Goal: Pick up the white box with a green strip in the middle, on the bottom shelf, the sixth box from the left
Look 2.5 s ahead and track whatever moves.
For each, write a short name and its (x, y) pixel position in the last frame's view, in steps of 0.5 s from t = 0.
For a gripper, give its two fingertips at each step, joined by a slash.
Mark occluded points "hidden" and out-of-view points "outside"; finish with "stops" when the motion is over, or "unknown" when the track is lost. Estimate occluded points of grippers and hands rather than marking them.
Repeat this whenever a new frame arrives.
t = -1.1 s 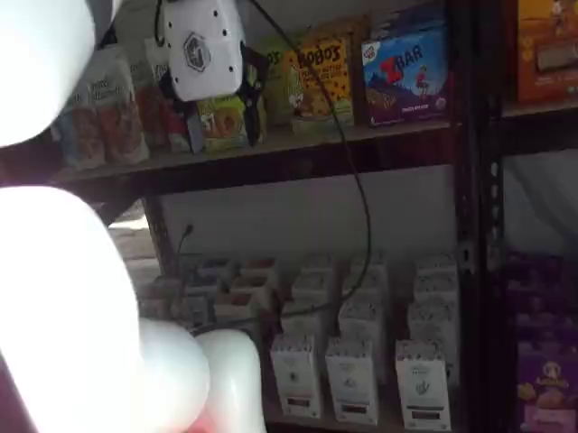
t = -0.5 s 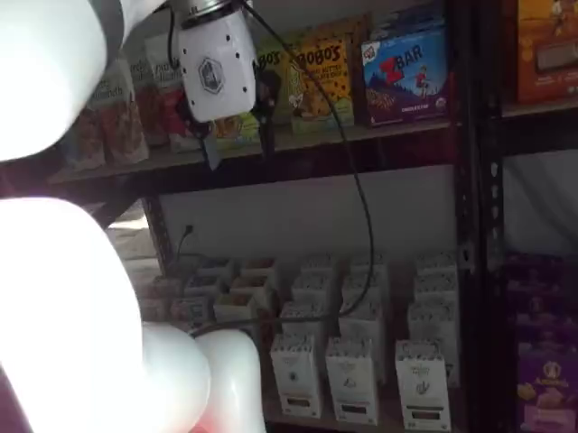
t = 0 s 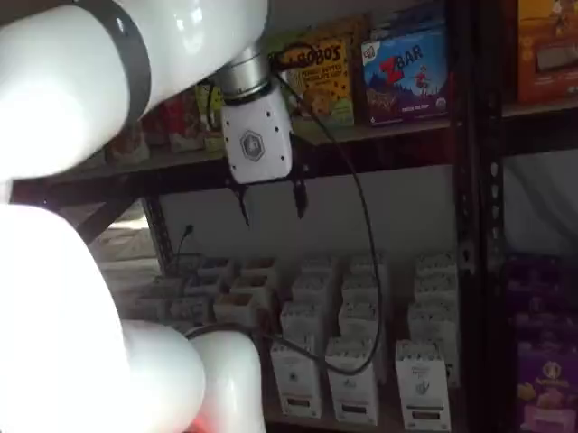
gripper: (255, 214)/(302, 208) (282, 267)/(327, 265) (304, 317)/(347, 317) (321, 343)/(362, 345) (325, 357)/(364, 360) (336, 362)/(373, 364)

